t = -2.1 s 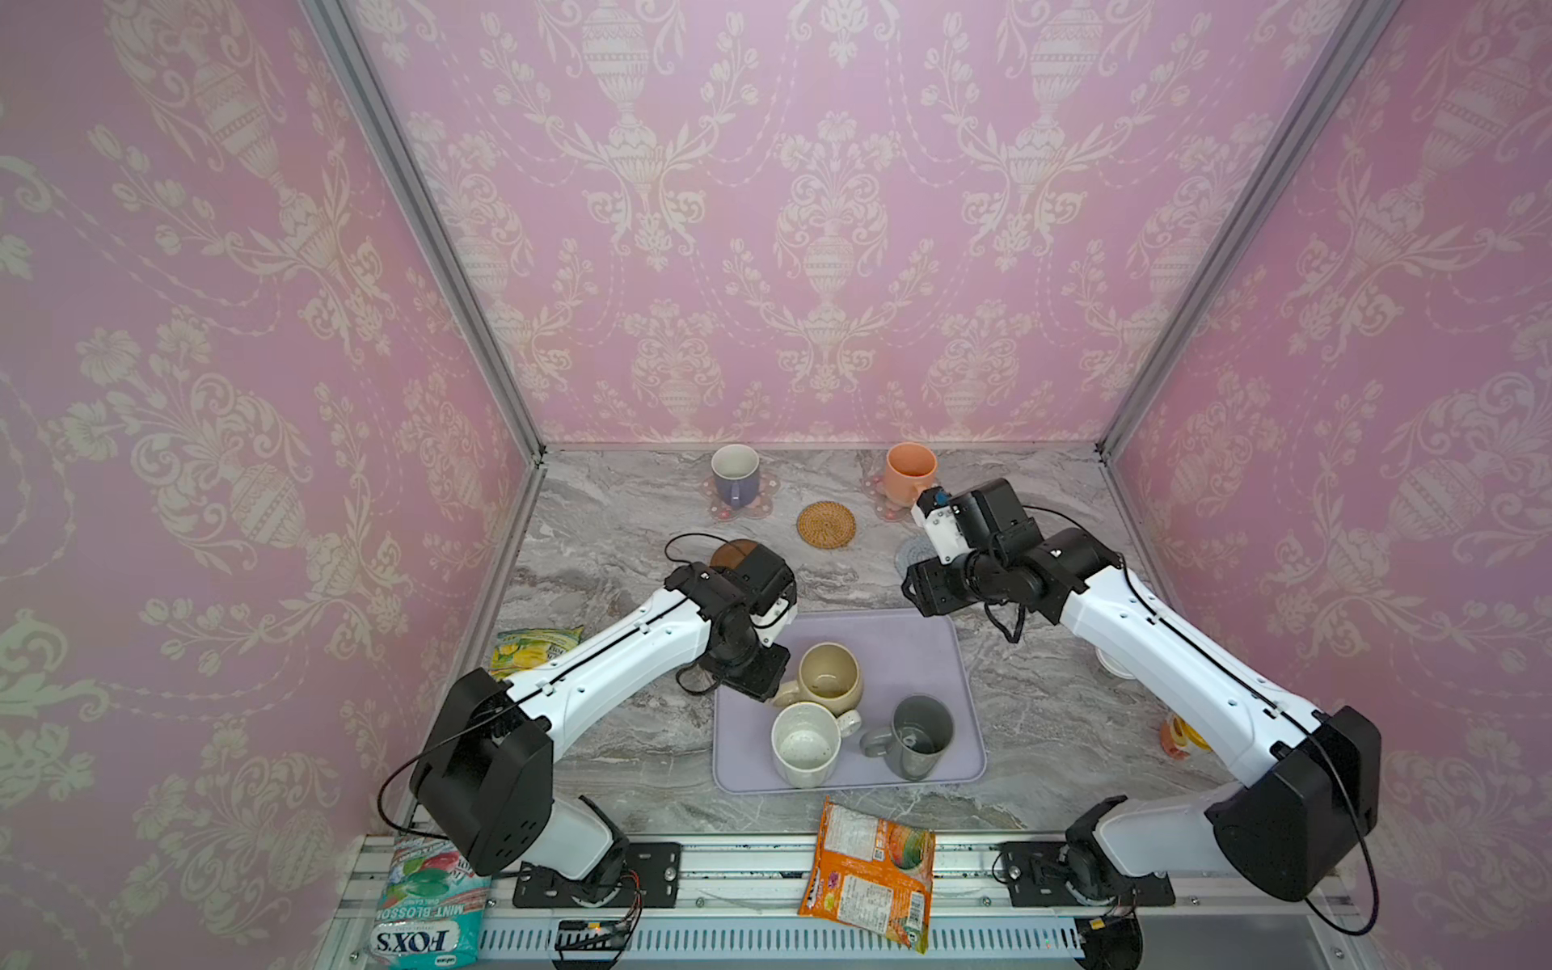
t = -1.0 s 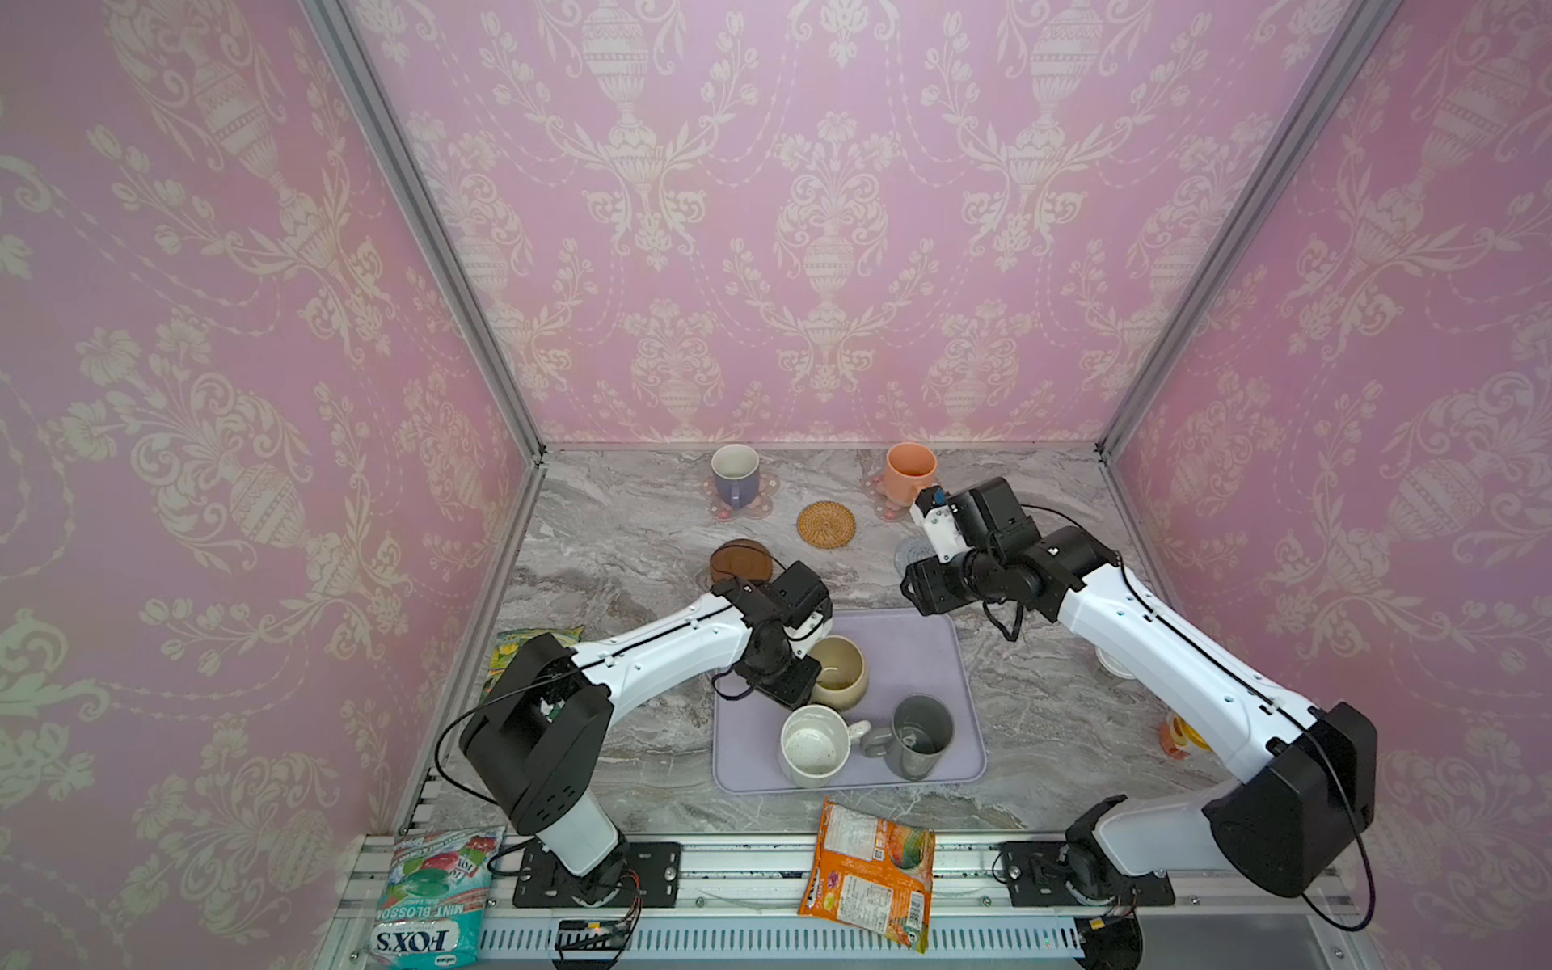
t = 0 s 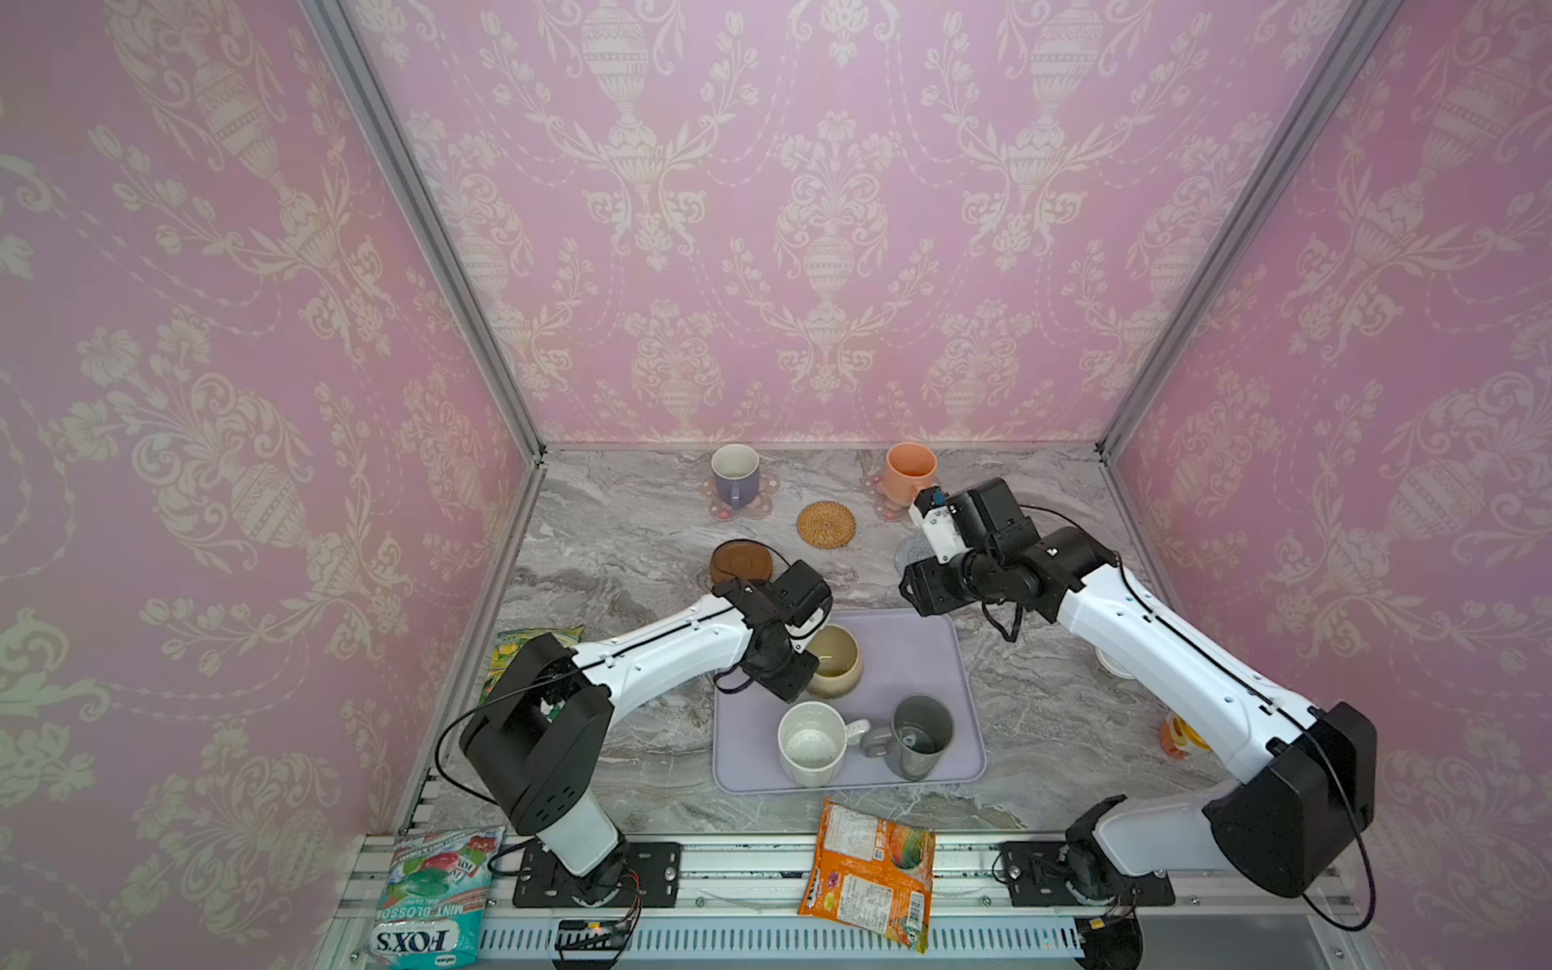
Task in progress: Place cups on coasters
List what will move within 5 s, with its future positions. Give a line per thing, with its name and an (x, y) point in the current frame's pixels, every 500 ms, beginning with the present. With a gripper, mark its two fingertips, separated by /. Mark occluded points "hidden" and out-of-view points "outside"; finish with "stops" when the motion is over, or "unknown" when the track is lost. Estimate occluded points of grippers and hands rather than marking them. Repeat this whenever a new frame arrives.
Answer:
beige mug: (827, 660) (828, 660) (829, 657) (827, 652) (827, 652) (829, 650) (829, 646) (821, 626) (792, 589) (752, 551) (727, 532)
robot's left gripper: (780, 676)/(799, 689) (785, 672)/(805, 688) (795, 672)/(803, 679) (790, 665)/(805, 679) (790, 660)/(808, 678) (793, 664)/(808, 680) (795, 665)/(802, 672) (792, 651)/(799, 658) (767, 619)/(776, 624) (730, 588)/(740, 591) (710, 575)/(720, 575)

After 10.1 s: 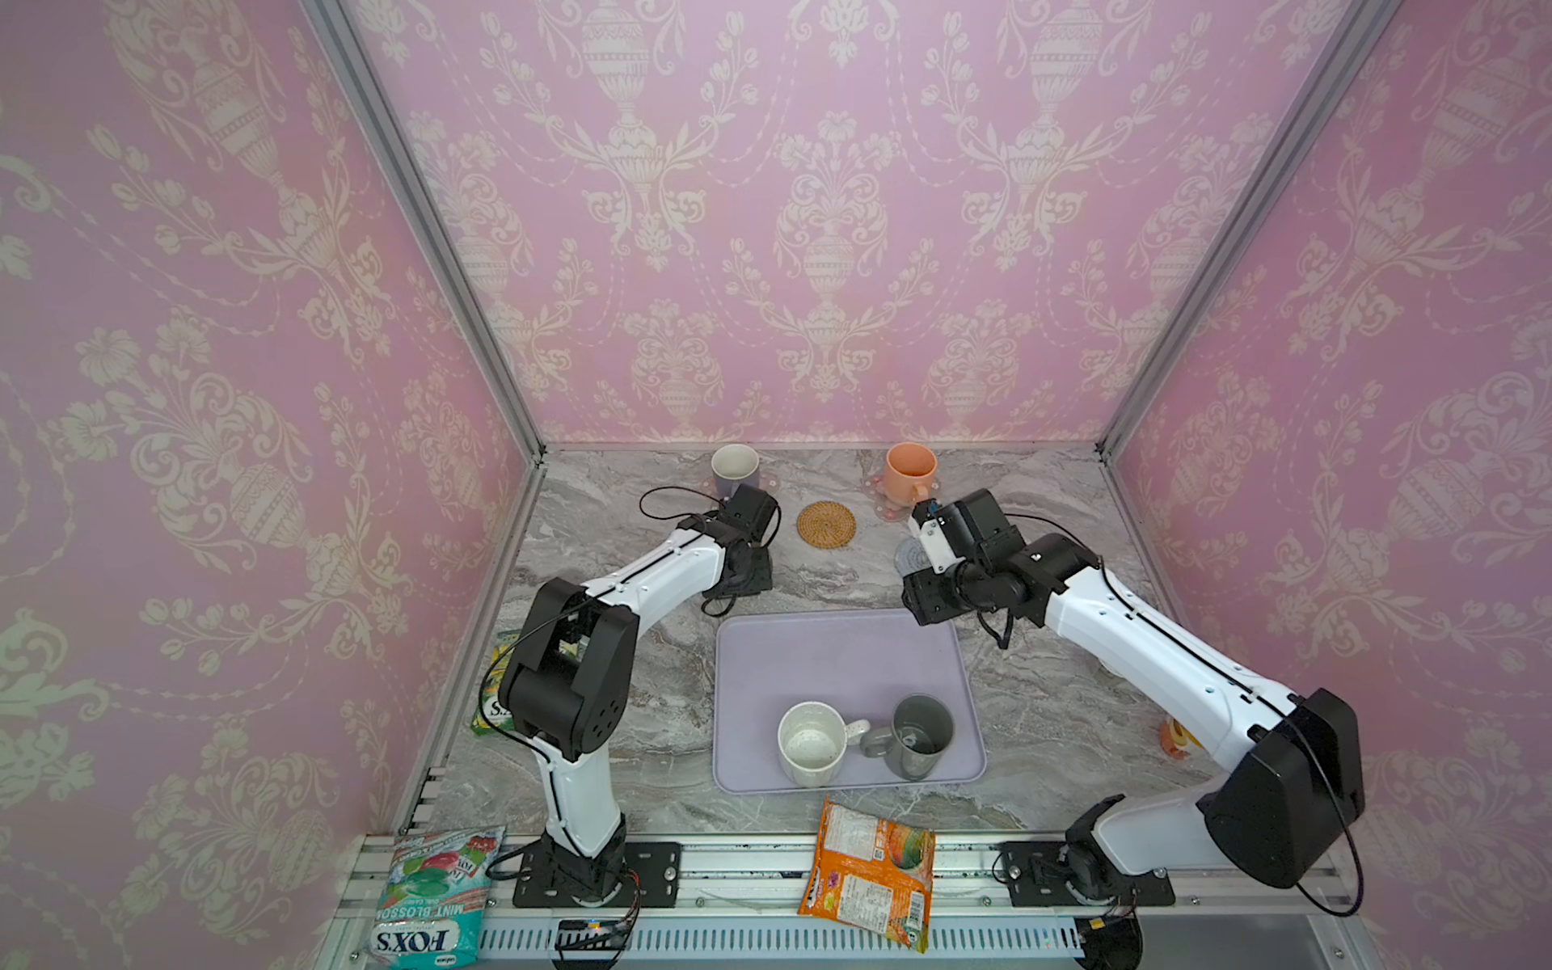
robot's left gripper: (737, 584)/(748, 583) (738, 587)/(752, 585) (738, 586)/(754, 584) (720, 574)/(739, 572) (726, 593)/(746, 593) (786, 613)/(804, 619) (832, 650)/(847, 662) (858, 695)/(871, 712) (864, 724)/(876, 747) (877, 726)/(889, 750) (884, 731)/(889, 742)
robot's right gripper: (904, 600)/(943, 587) (904, 599)/(942, 586) (903, 600)/(941, 586) (905, 598)/(943, 585) (899, 606)/(937, 593) (899, 617)/(936, 602) (957, 632)/(997, 625) (978, 687)/(1018, 691) (968, 717)/(1004, 725) (963, 720)/(999, 729) (956, 714)/(992, 724)

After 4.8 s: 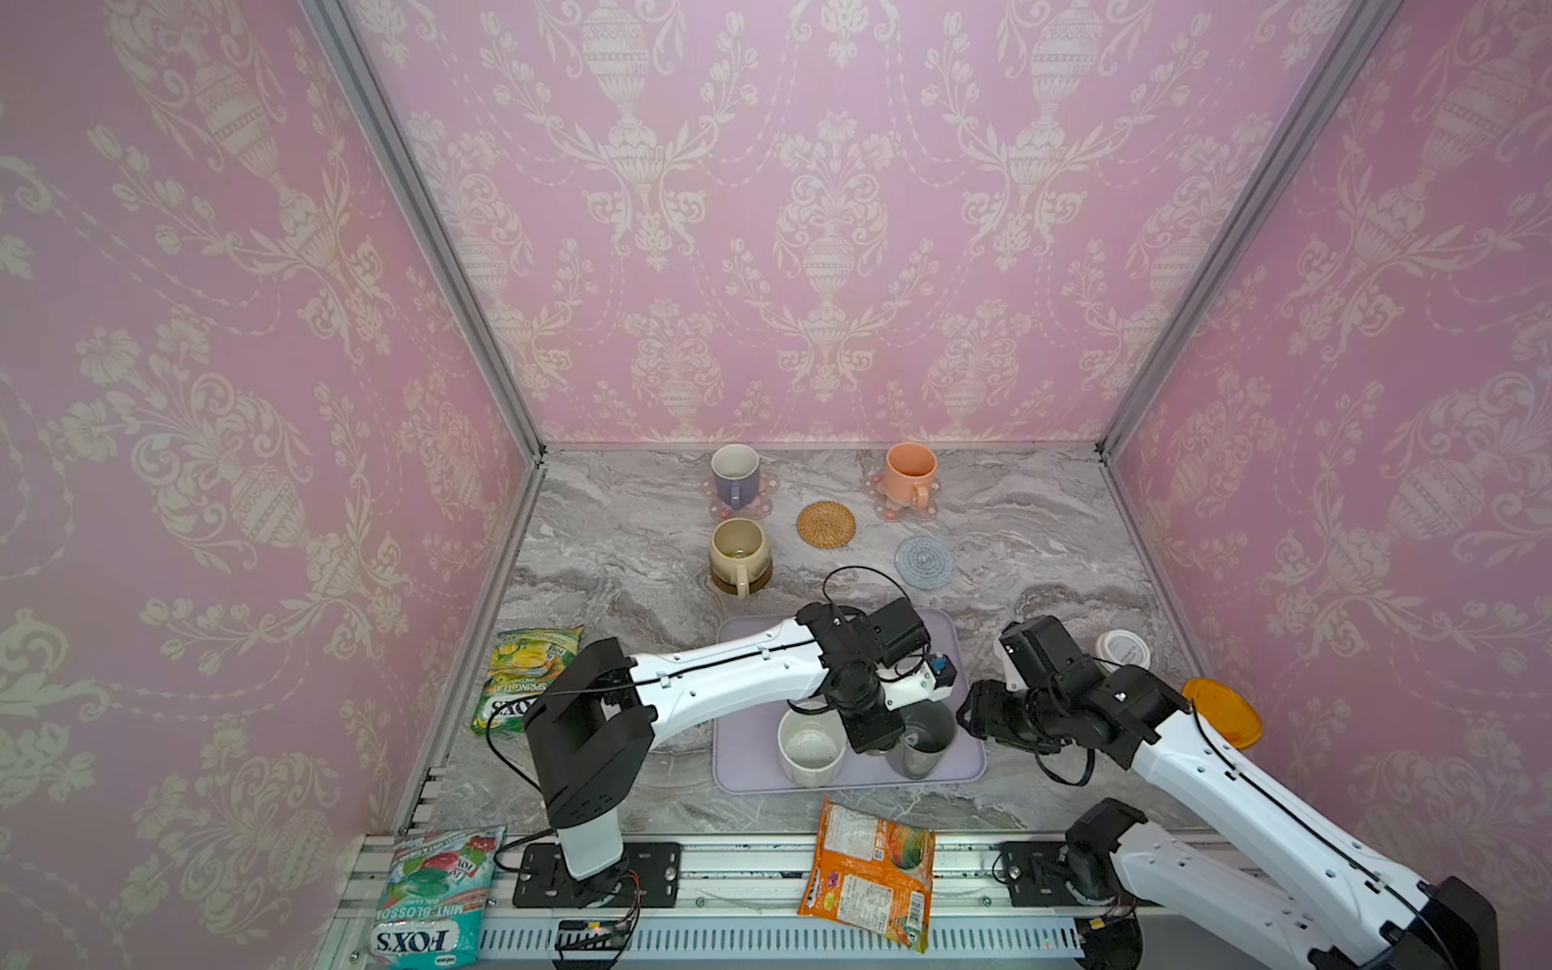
gray mug: (917, 737) (911, 710) (906, 682) (901, 672) (900, 669) (900, 669) (896, 664) (896, 659) (902, 656) (915, 661) (924, 667)
robot's left gripper: (880, 728)/(888, 747) (885, 718)/(888, 727) (875, 678)/(881, 688) (864, 654)/(874, 676) (863, 657)/(873, 672) (862, 679)/(866, 685) (859, 655)/(865, 661) (854, 632)/(862, 639) (863, 624)/(870, 631) (891, 625)/(895, 631) (903, 636)/(908, 644)
robot's right gripper: (958, 717)/(994, 727) (954, 712)/(991, 722) (943, 690)/(982, 698) (945, 676)/(983, 685) (947, 643)/(986, 650) (936, 616)/(974, 623) (948, 611)/(987, 619) (942, 617)/(979, 624) (937, 615)/(973, 622) (956, 624)/(995, 629) (960, 645)/(998, 650)

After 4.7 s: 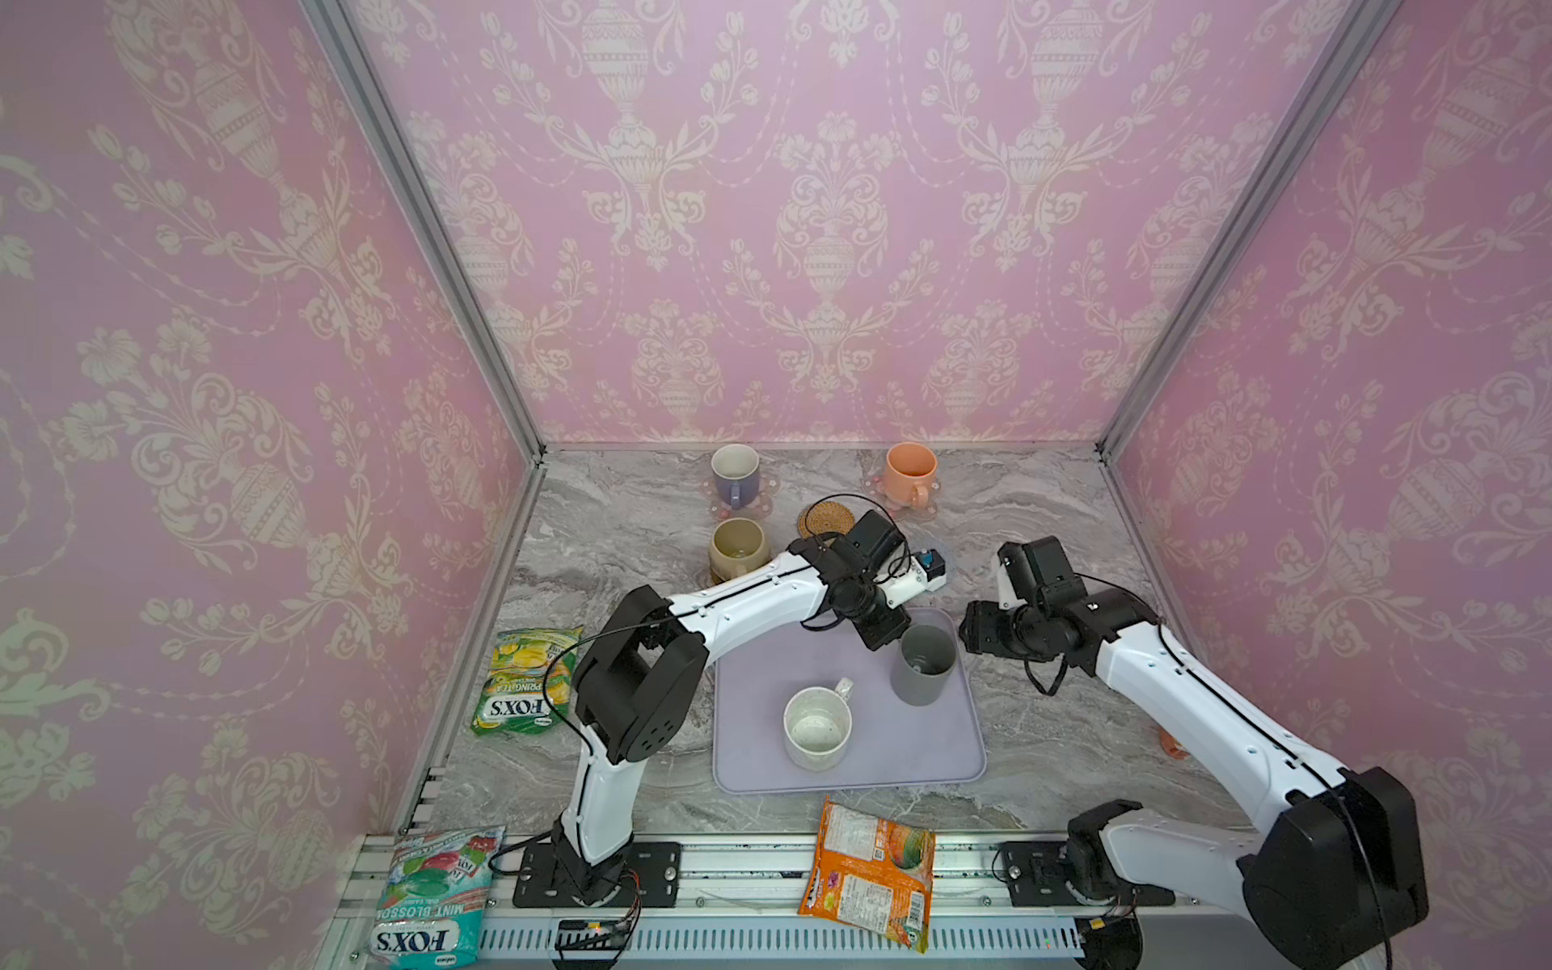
robot's left gripper: (900, 628)/(905, 635) (904, 636)/(908, 644) (906, 618)/(911, 629) (910, 624)/(915, 635) (926, 636)/(931, 647) (901, 578)/(910, 590) (889, 677)/(897, 691) (903, 734)/(911, 745) (901, 729)/(910, 738) (887, 707)/(896, 717) (879, 682)/(890, 696)
robot's right gripper: (961, 632)/(999, 637) (958, 658)/(994, 664) (947, 675)/(981, 682) (927, 692)/(961, 697) (969, 667)/(1005, 675) (946, 639)/(981, 643) (935, 635)/(968, 638) (938, 645)/(971, 649) (937, 651)/(970, 654) stops

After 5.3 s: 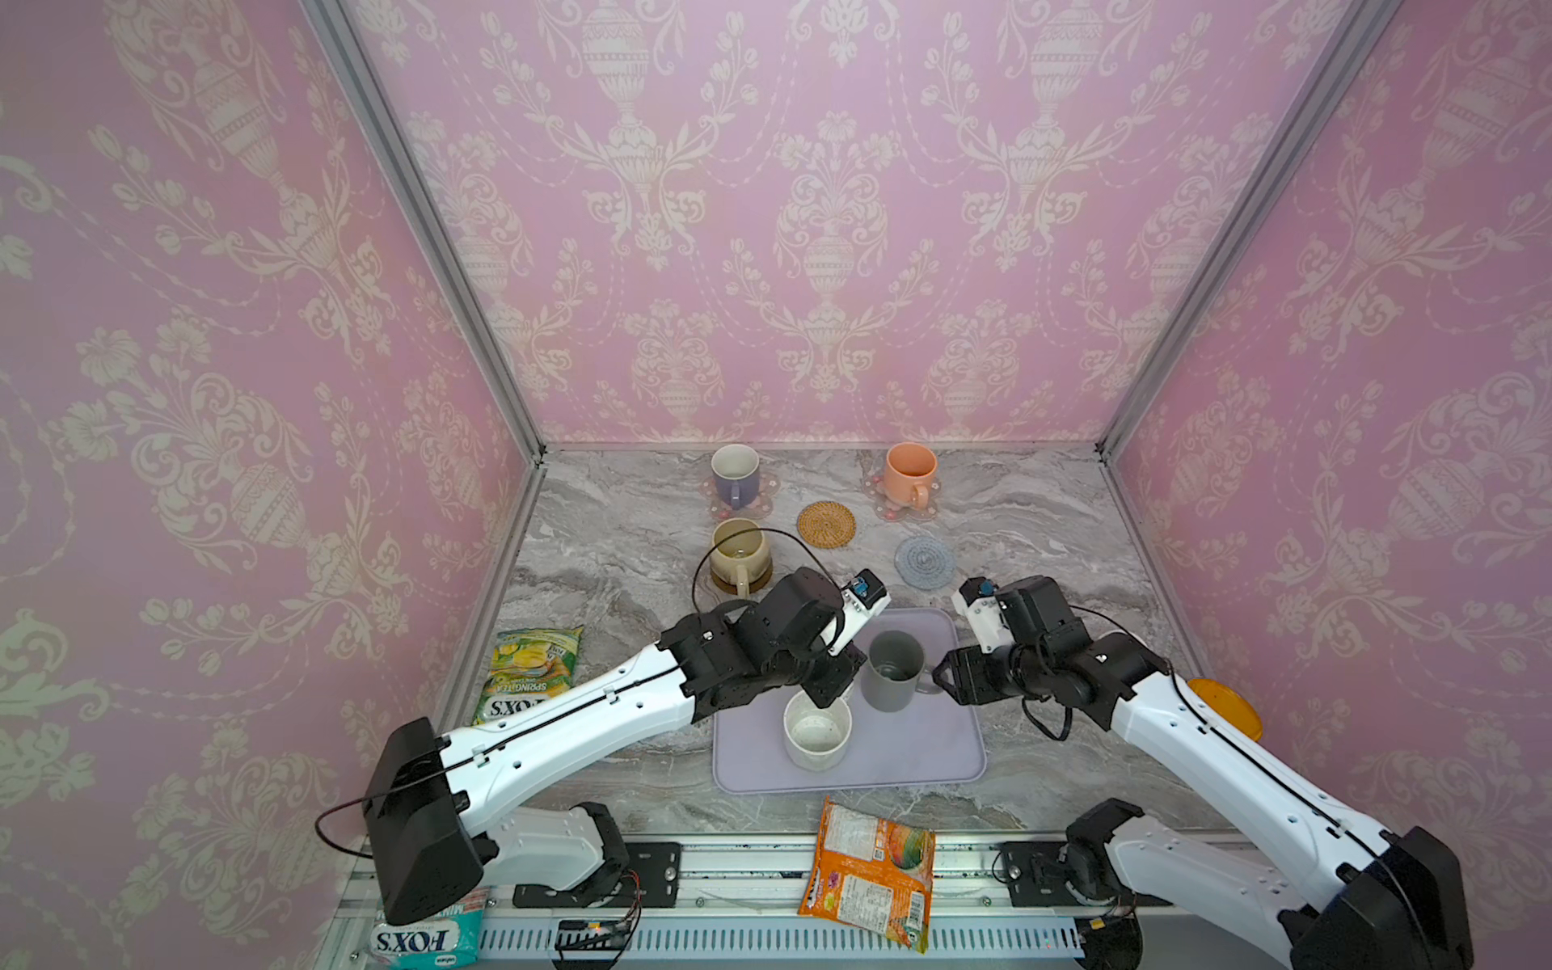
gray mug: (895, 669) (895, 669) (895, 669) (891, 671) (888, 668) (889, 660) (890, 652) (894, 648) (886, 623) (858, 573) (840, 527)
robot's left gripper: (850, 647)/(863, 662) (828, 643)/(843, 660) (827, 641)/(843, 659) (825, 646)/(841, 664) (821, 653)/(836, 671) (810, 658)/(827, 677) (797, 658)/(814, 677) (787, 649)/(805, 666) (766, 640)/(786, 655) (738, 637)/(759, 649) (699, 624)/(722, 631)
robot's right gripper: (934, 677)/(966, 670) (922, 692)/(954, 679) (912, 692)/(940, 675) (903, 702)/(928, 686) (908, 696)/(928, 685) (907, 687)/(917, 682) (907, 684)/(914, 680) (909, 679)/(916, 675) (902, 653)/(910, 650) (874, 601)/(882, 597) (855, 550)/(862, 547)

